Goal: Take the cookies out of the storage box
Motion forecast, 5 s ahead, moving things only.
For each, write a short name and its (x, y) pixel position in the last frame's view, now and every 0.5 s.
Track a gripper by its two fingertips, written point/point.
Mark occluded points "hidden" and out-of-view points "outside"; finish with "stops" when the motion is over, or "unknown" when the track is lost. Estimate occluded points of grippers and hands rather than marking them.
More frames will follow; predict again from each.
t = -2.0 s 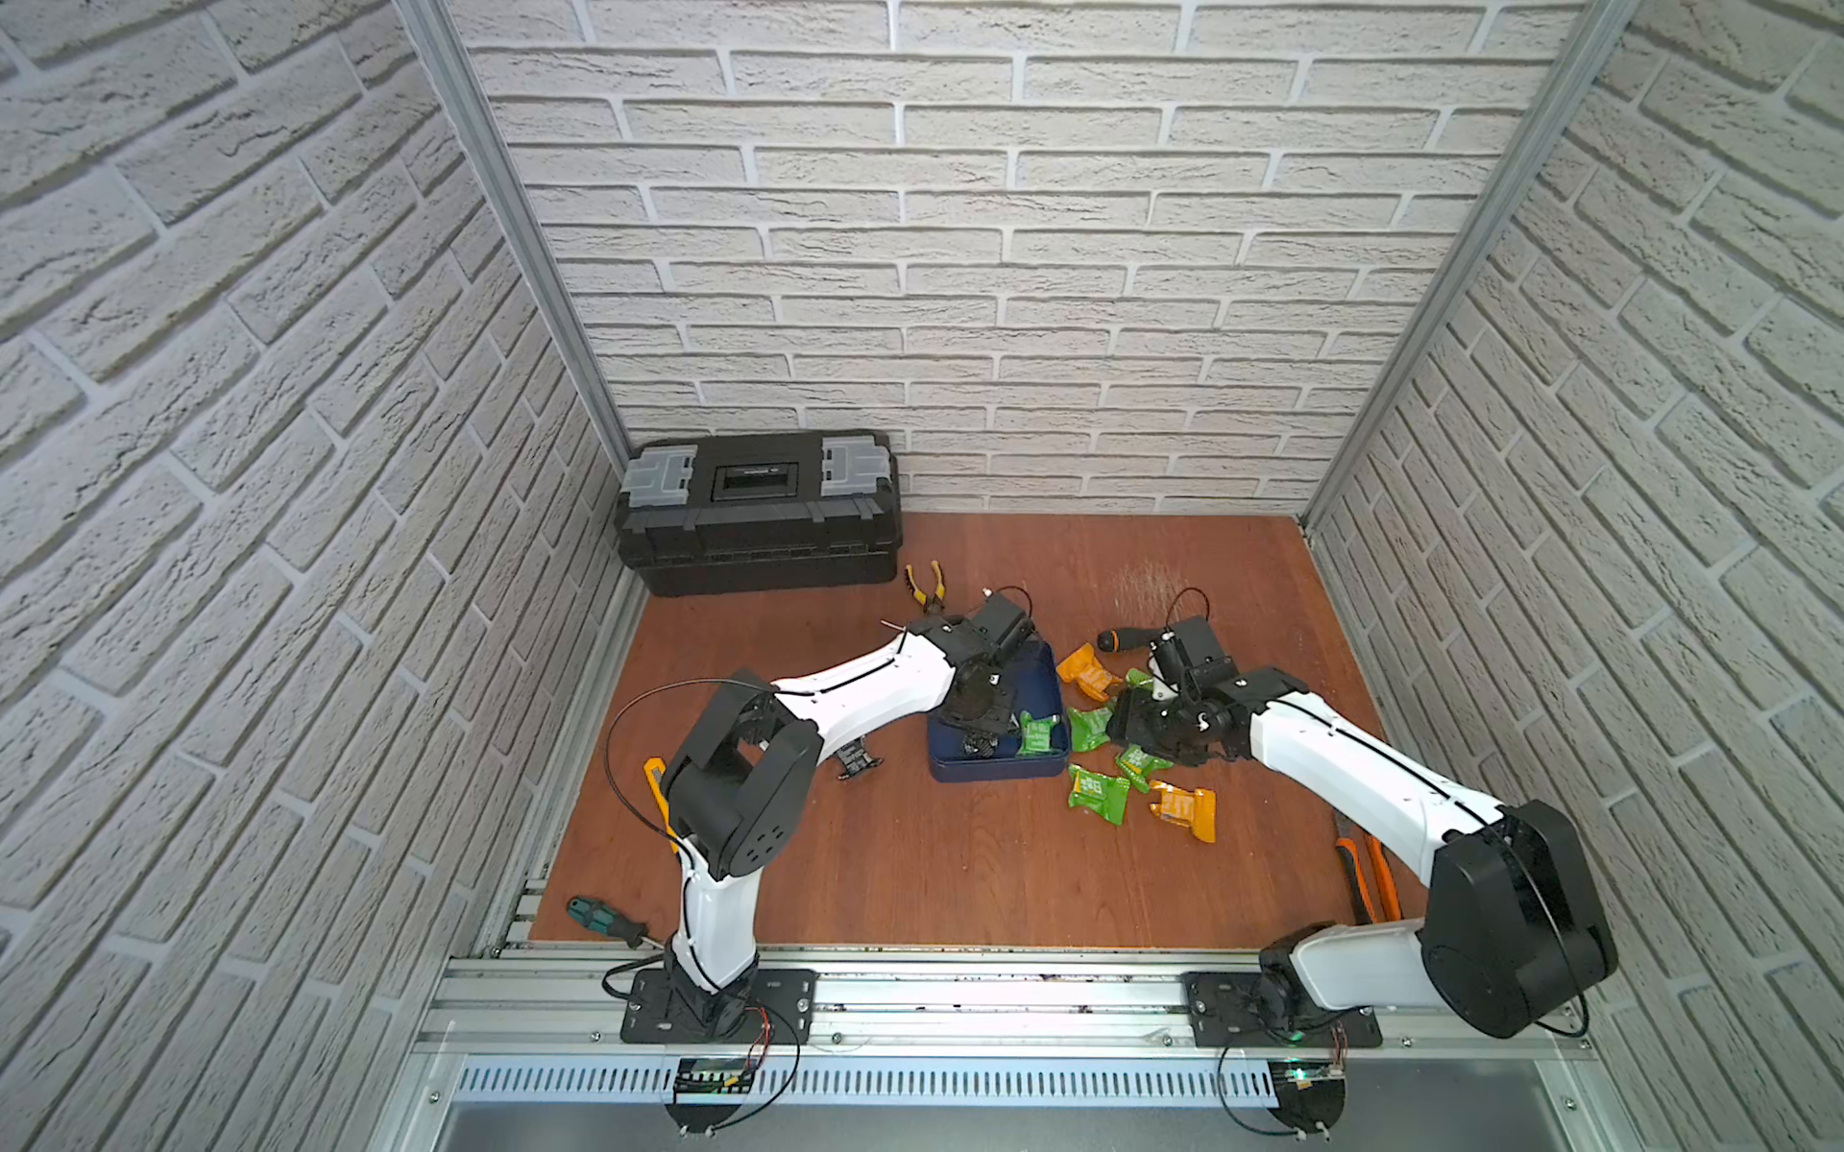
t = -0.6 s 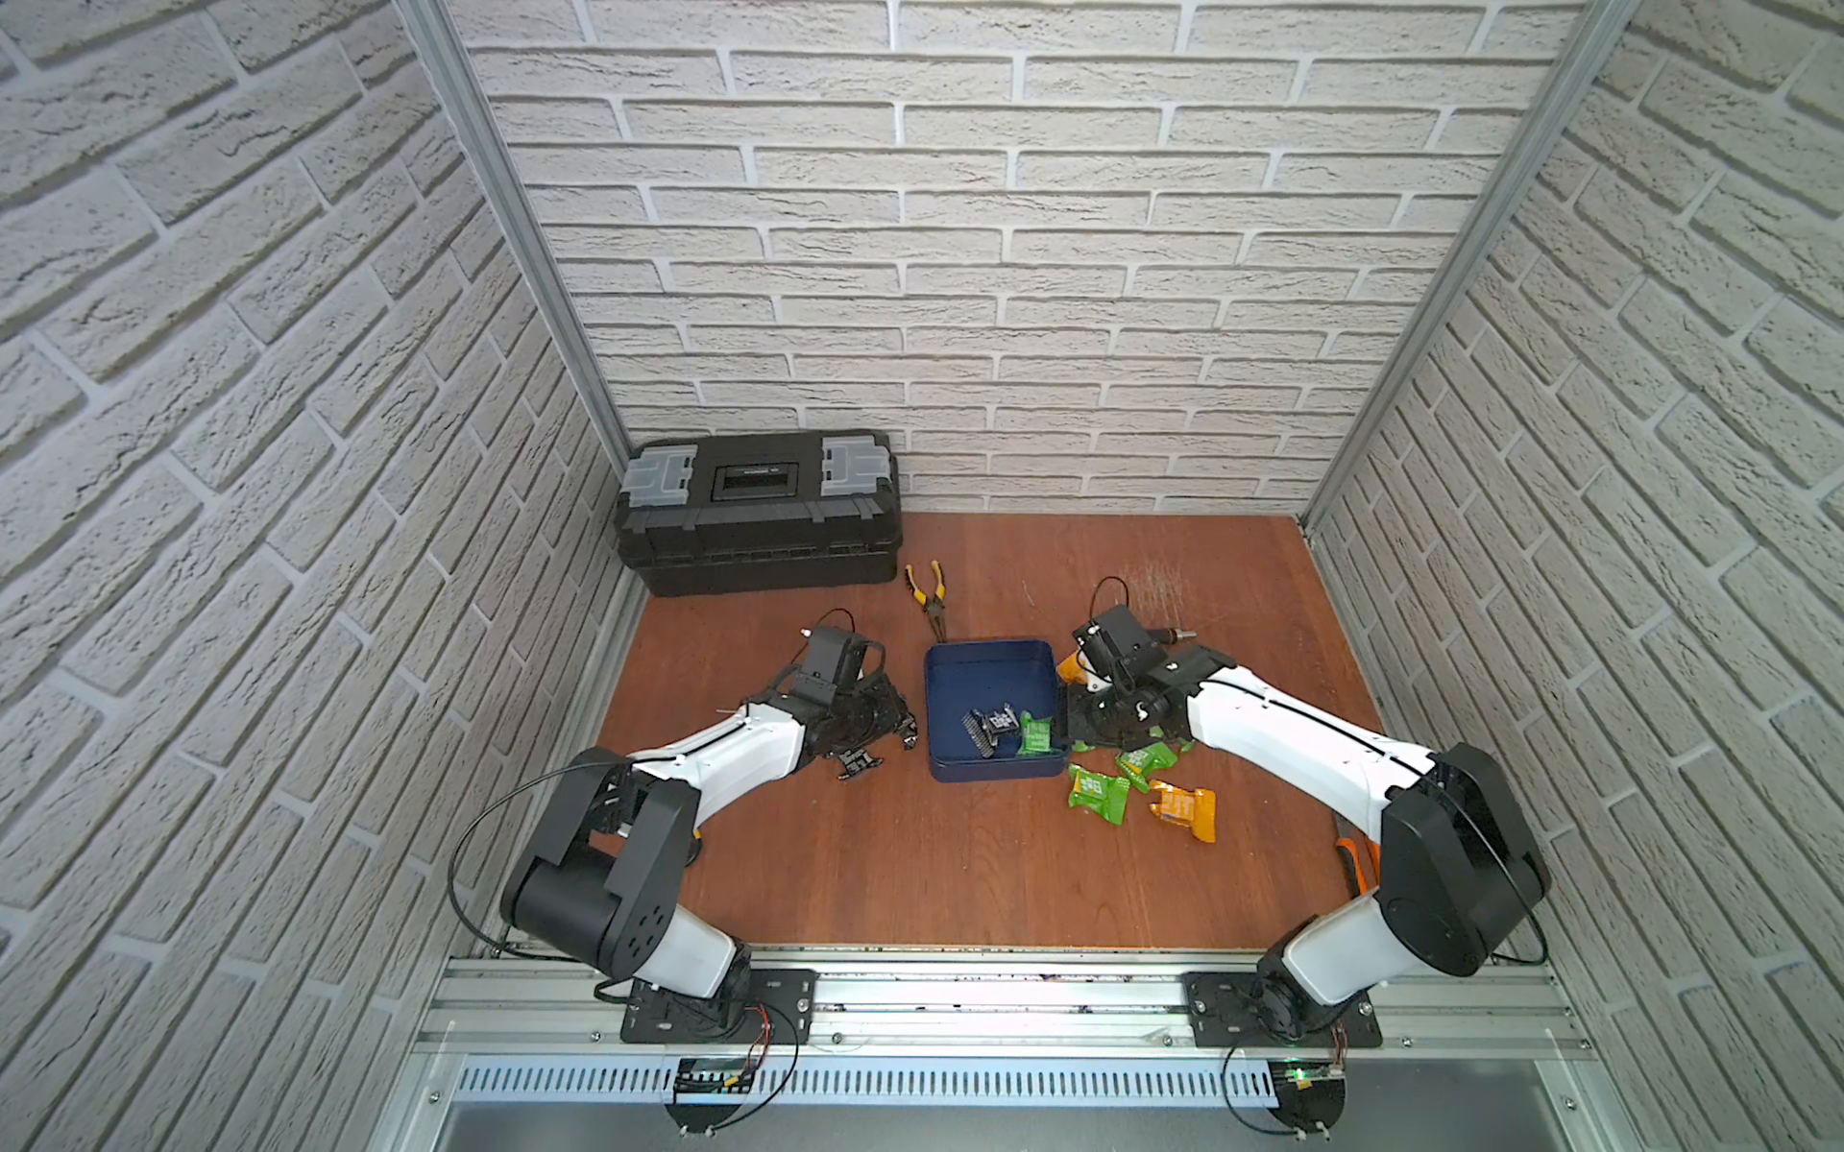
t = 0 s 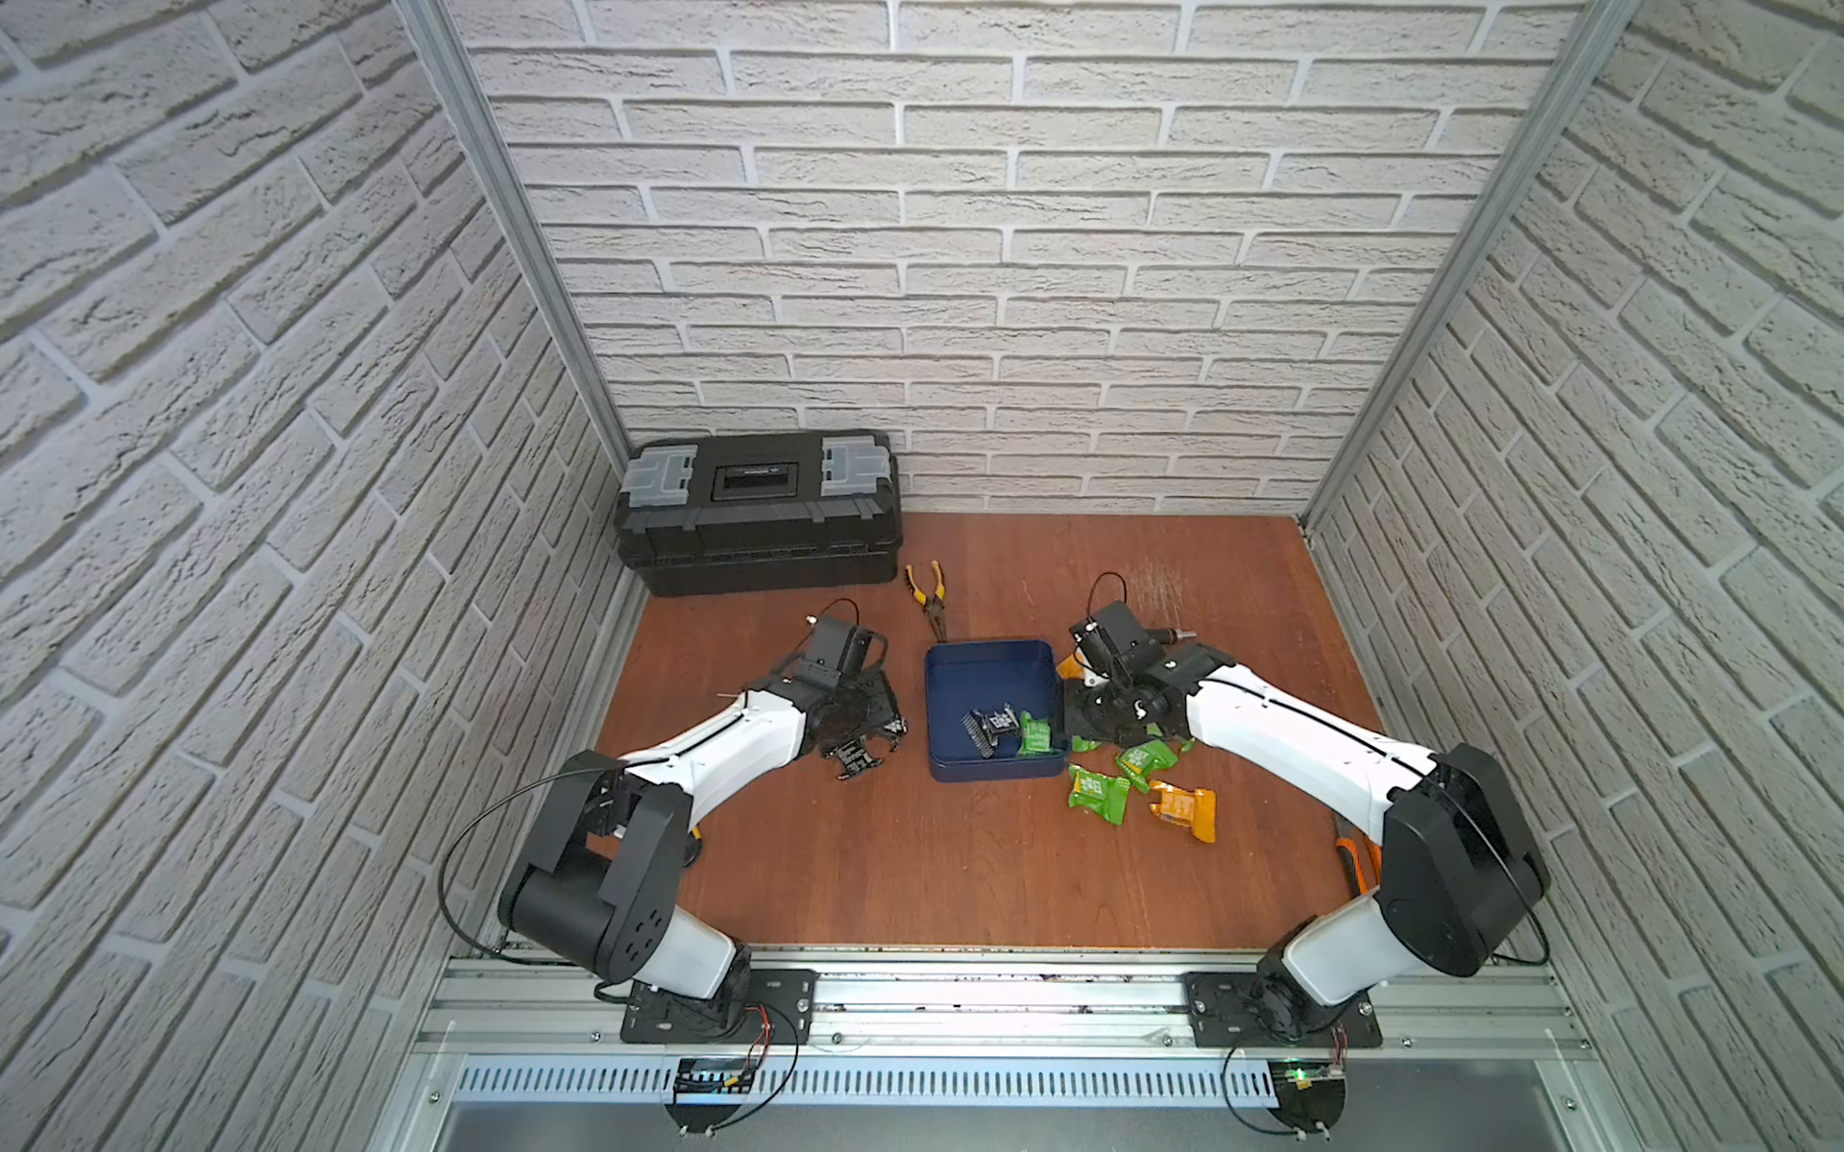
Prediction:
black cookie packet: (988, 732) (988, 732) (988, 732) (984, 732) (977, 732) (957, 726) stops
left gripper: (879, 732)/(902, 717) (925, 697)/(948, 694) (962, 719)/(987, 718) (976, 728)/(1002, 728) (973, 727)/(997, 729) (951, 717)/(974, 720) stops

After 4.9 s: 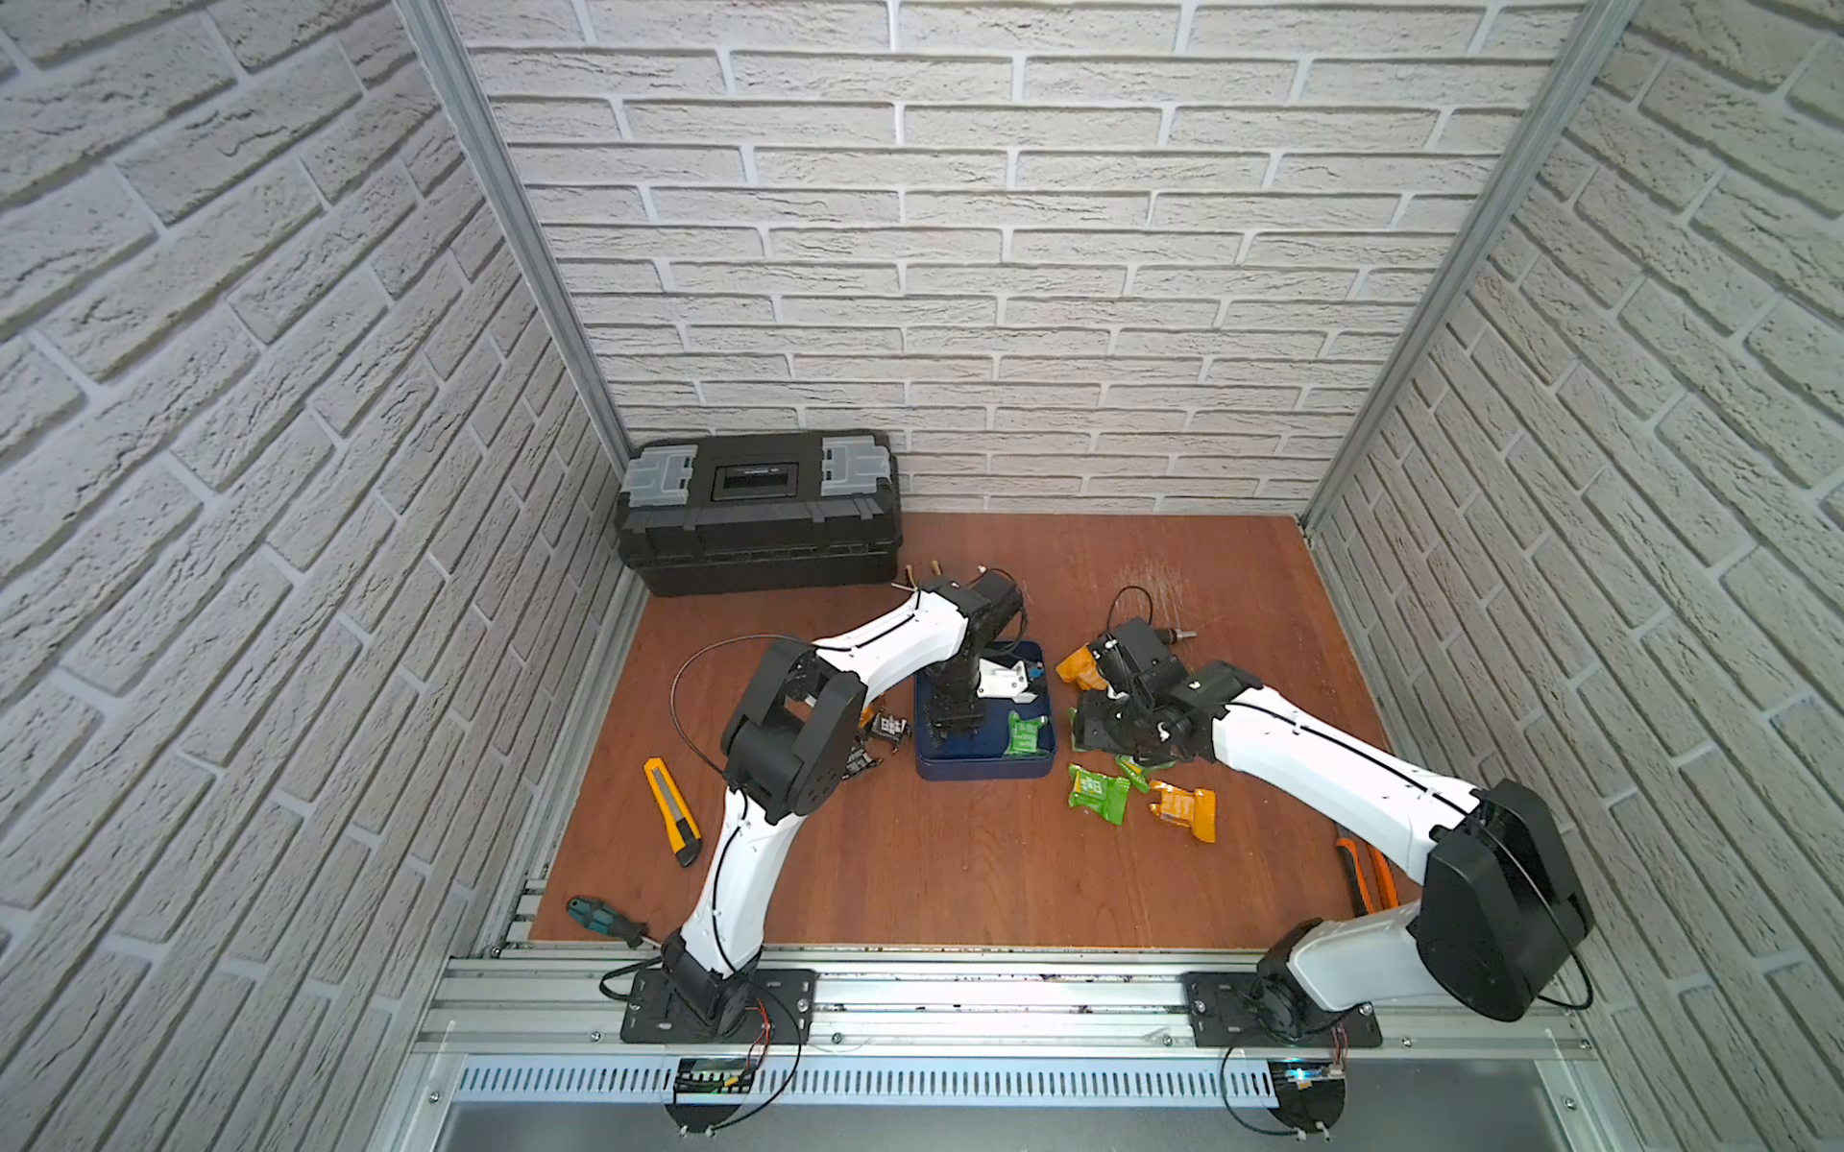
black cookie packet: (954, 720) (957, 706) (961, 693) (946, 689) (902, 682) (875, 677) (882, 690) (893, 685) hidden hidden hidden
left gripper: (945, 720)/(962, 720) (948, 706)/(966, 706) (952, 693)/(969, 693) (938, 689)/(955, 692) (894, 683)/(911, 686) (867, 676)/(885, 676) (871, 681)/(892, 681) (875, 672)/(900, 669) (885, 713)/(909, 702) (890, 722)/(913, 711) (893, 727)/(913, 714)
right gripper: (1078, 734)/(1101, 746) (1082, 734)/(1105, 746) (1087, 734)/(1110, 746) (1089, 734)/(1112, 746) (1088, 734)/(1111, 746) (1086, 734)/(1109, 746) (1086, 734)/(1109, 746) (1078, 731)/(1102, 741) (1017, 729)/(1045, 733) (993, 738)/(1026, 741) (996, 738)/(1026, 741)

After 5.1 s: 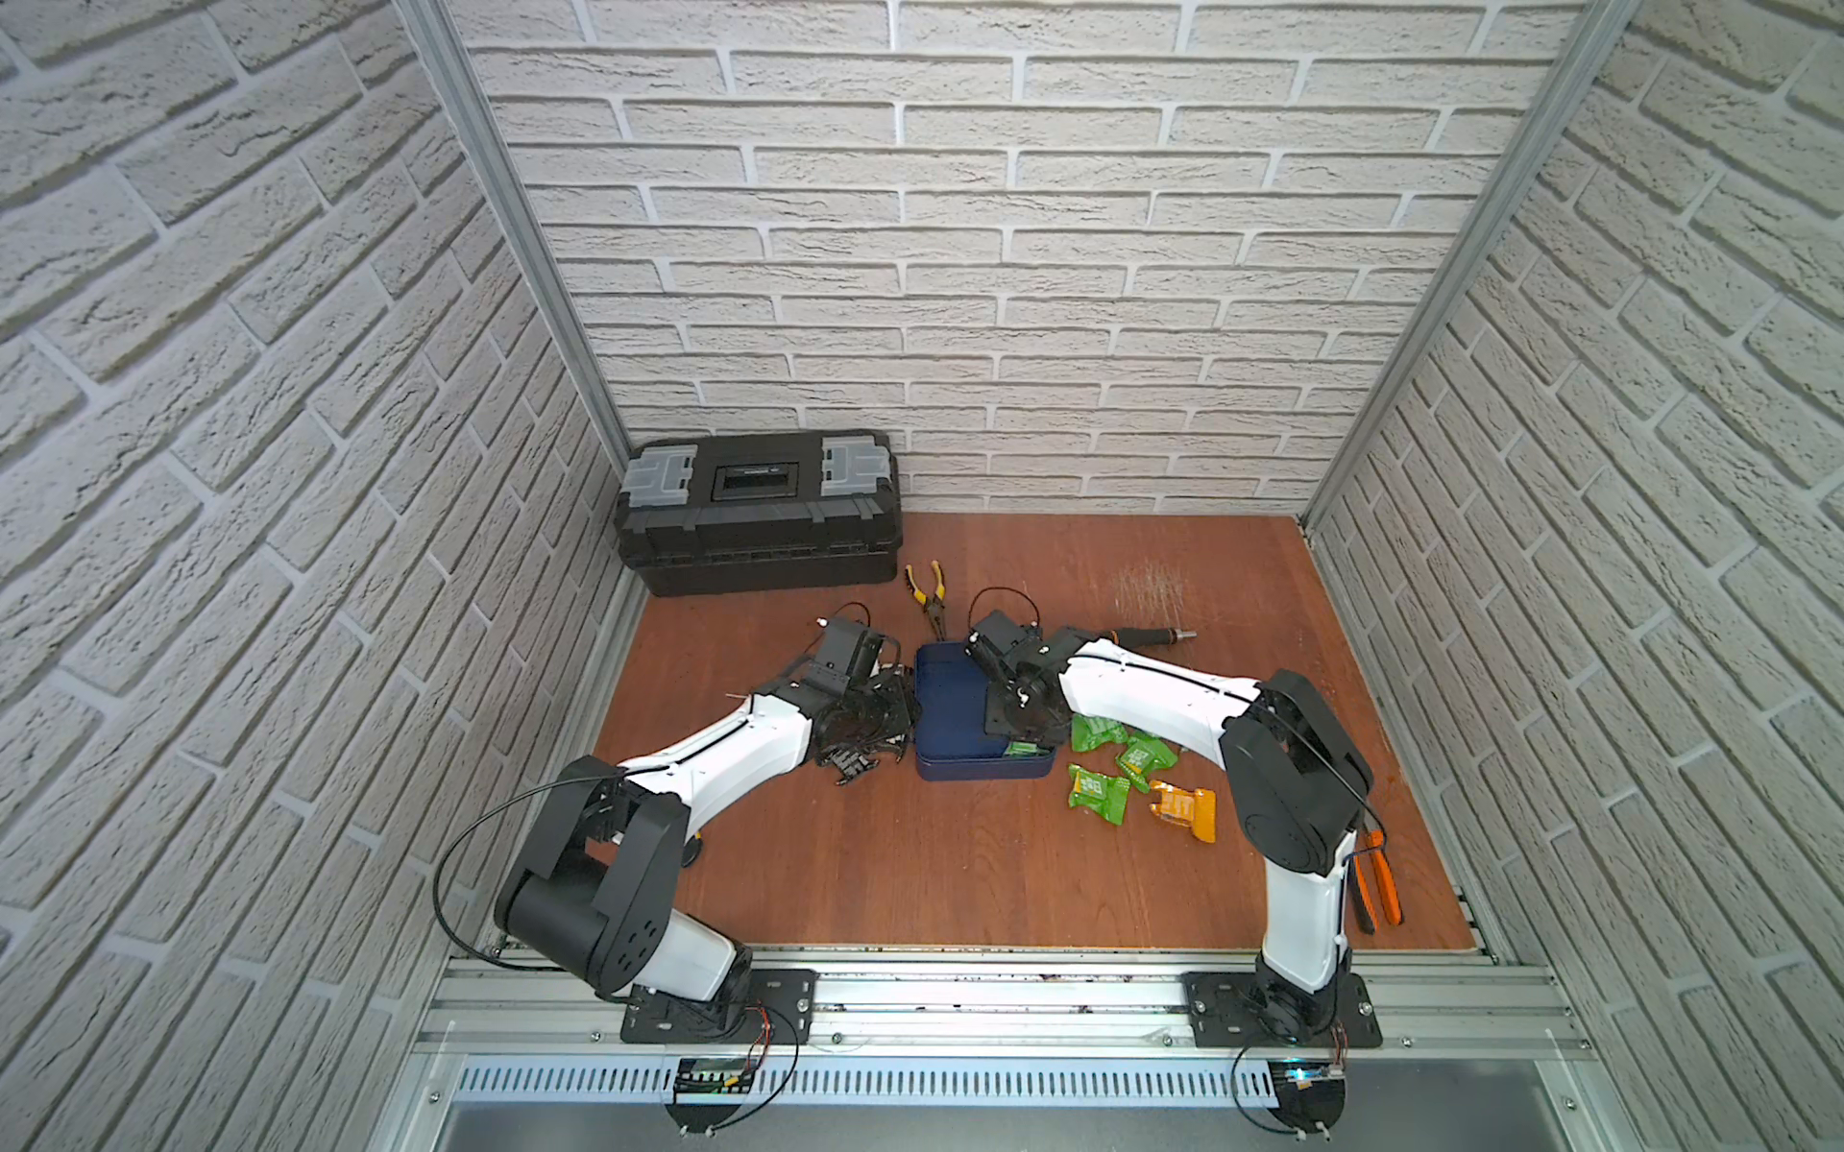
green cookie packet: (1023, 740) (1014, 740) (1010, 740) (1013, 739) (1014, 726) hidden (1083, 700) stops
right gripper: (997, 737)/(1026, 740) (991, 730)/(1020, 733) (991, 729)/(1017, 732) (997, 732)/(1017, 733) (1000, 722)/(1017, 722) (1042, 695)/(1059, 697) (1067, 693)/(1084, 696) stops

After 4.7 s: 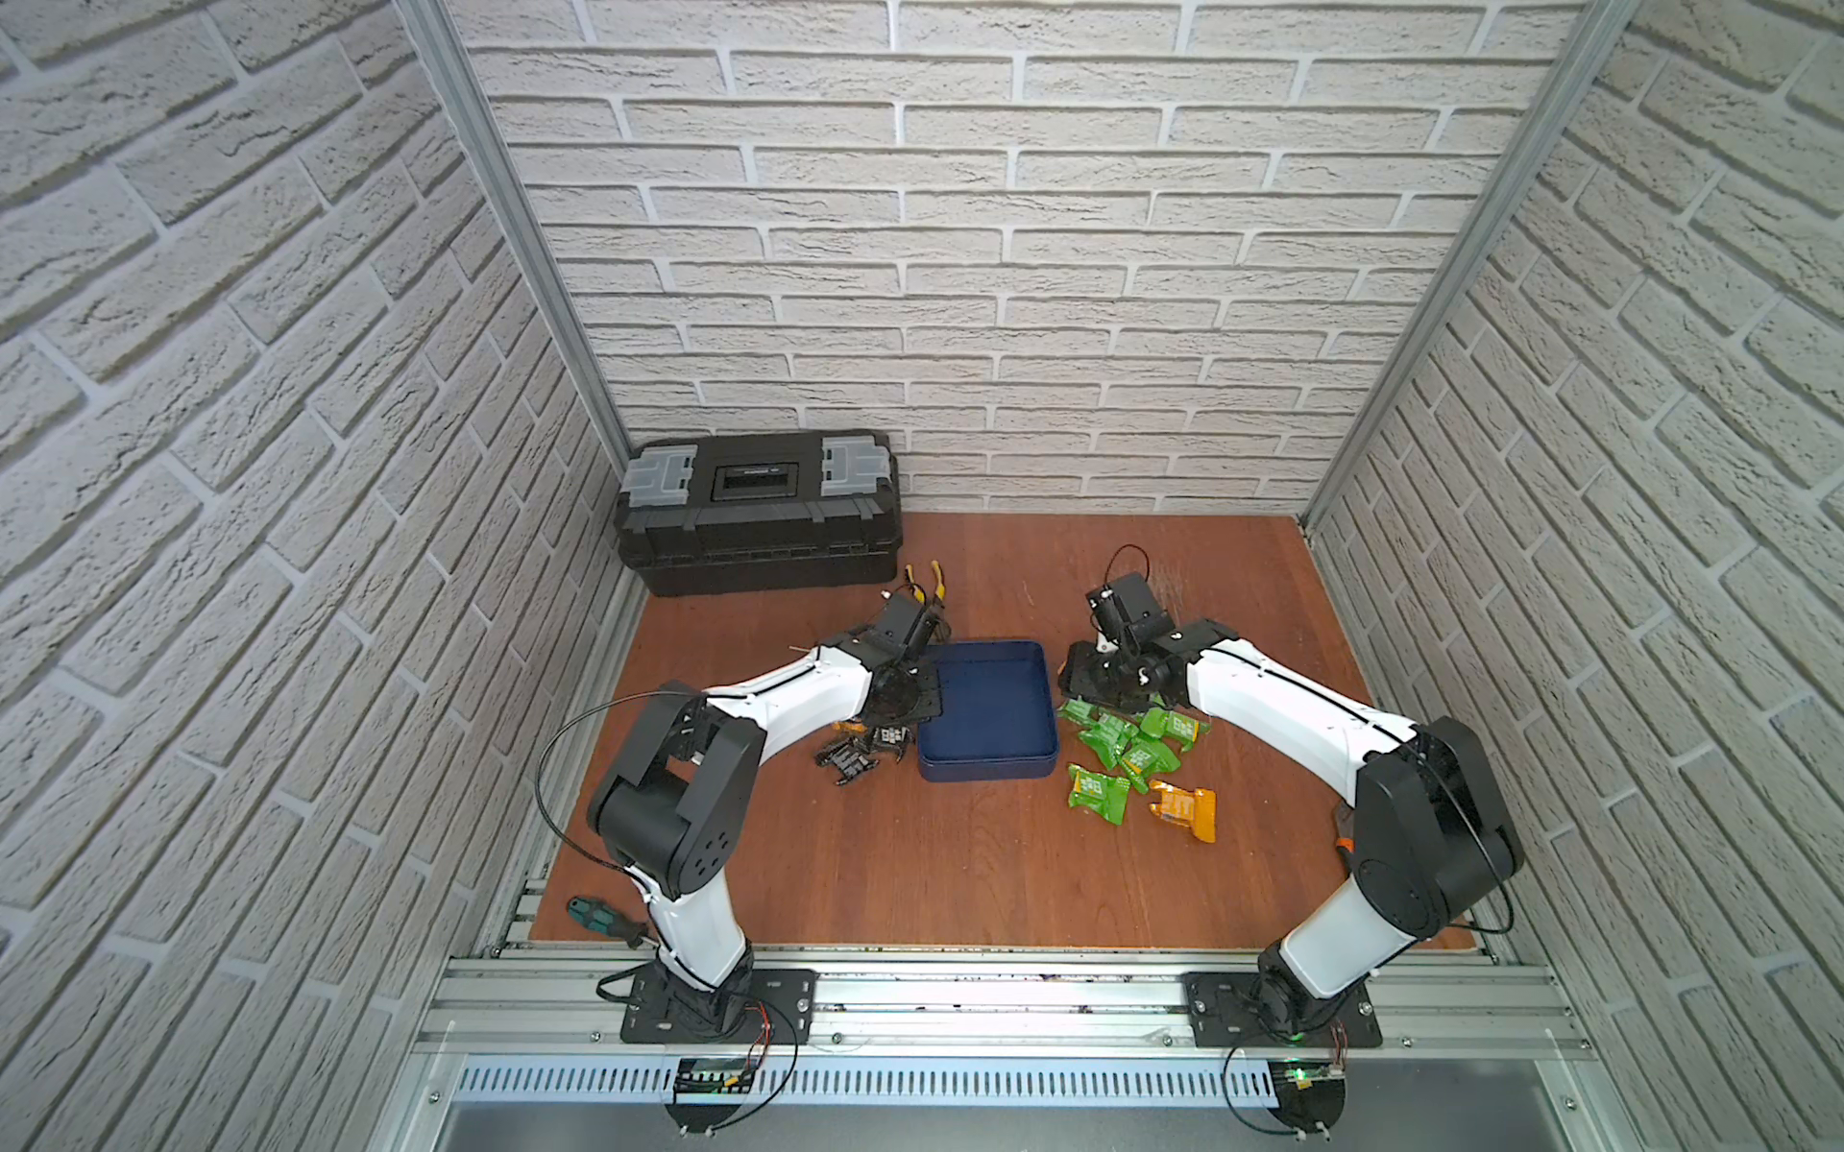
left gripper: (913, 720)/(933, 717) (916, 718)/(931, 717) (925, 719)/(939, 722) (924, 724)/(939, 726) (917, 729)/(935, 729) (919, 731)/(940, 731) (897, 704)/(923, 704) (820, 694)/(850, 693) (746, 699)/(777, 696) stops
right gripper: (1066, 691)/(1092, 700) (1064, 689)/(1090, 700) (1071, 686)/(1097, 698) (1070, 688)/(1096, 700) (1078, 689)/(1104, 700) (1093, 692)/(1119, 703) (1168, 694)/(1191, 705) (1198, 695)/(1222, 705) (1192, 697)/(1217, 703) (1178, 714)/(1204, 720) (1173, 706)/(1199, 711)

